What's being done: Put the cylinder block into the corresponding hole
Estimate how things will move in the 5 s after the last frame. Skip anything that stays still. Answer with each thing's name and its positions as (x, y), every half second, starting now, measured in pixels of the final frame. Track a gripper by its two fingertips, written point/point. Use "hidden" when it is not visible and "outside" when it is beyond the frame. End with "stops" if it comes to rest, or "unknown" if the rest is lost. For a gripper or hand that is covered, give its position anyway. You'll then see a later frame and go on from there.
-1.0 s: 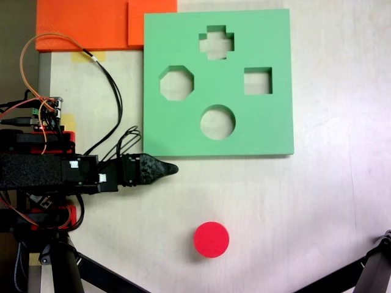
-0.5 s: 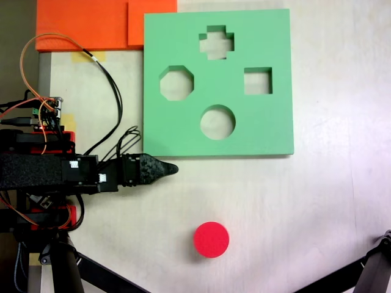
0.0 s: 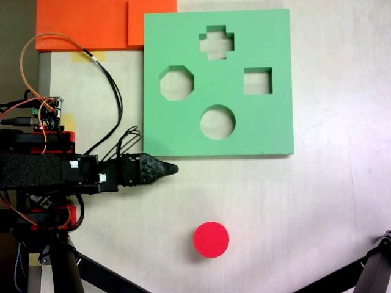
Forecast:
red cylinder block: (211, 240) (211, 240) (211, 240) (211, 240) (212, 239) (213, 238) (225, 239) (232, 240) (232, 241) (234, 241) (238, 244)
gripper: (141, 174)/(161, 170) (162, 175)/(174, 169) (169, 189)/(177, 186) (170, 200)/(174, 196) (196, 214)/(203, 213) (207, 218)/(217, 219) (218, 220)/(225, 221) (203, 213)/(215, 213) (219, 224)/(229, 223) (241, 232)/(247, 231) (248, 235)/(254, 235)

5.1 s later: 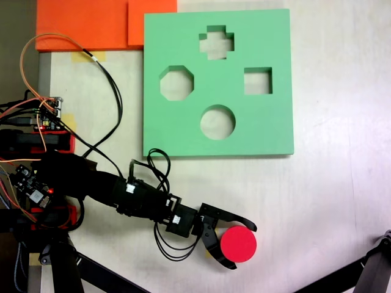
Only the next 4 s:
red cylinder block: (238, 244) (238, 200) (234, 157) (220, 118) stops
gripper: (247, 235)/(253, 234) (245, 222)/(248, 220) (247, 143)/(244, 135) (223, 120)/(225, 108) (218, 121)/(222, 108) (211, 119)/(217, 106) (192, 137)/(197, 119) (200, 158)/(202, 153) (153, 180)/(171, 179)

